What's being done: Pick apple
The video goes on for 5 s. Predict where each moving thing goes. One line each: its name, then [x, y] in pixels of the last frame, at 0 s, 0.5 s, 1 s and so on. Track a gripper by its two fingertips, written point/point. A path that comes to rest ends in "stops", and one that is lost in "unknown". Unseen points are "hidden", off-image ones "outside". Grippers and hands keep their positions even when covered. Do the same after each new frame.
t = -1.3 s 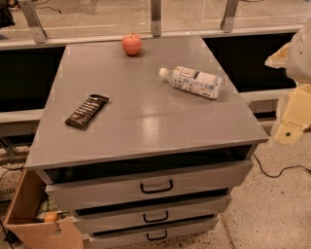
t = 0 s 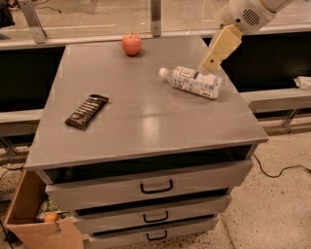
robot gripper: [203, 72]/[217, 18] [193, 70]/[210, 18] [165, 61]/[188, 17] [140, 55]/[168, 20] [122, 55]/[152, 26] [114, 56]/[142, 28] [113, 56]/[139, 28] [115, 56]/[139, 27] [116, 54]/[139, 28] [117, 53]/[140, 28] [119, 50]/[136, 31]

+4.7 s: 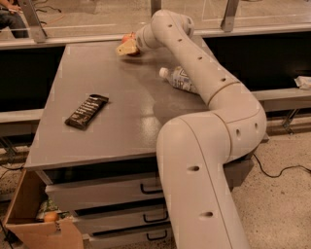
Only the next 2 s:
red apple: [132, 44] [130, 44] [132, 41] [134, 38] [137, 34]
robot gripper: [118, 52]/[140, 28] [119, 49]/[134, 32] [121, 46]/[132, 32] [124, 44]/[134, 30] [126, 41]/[135, 28]

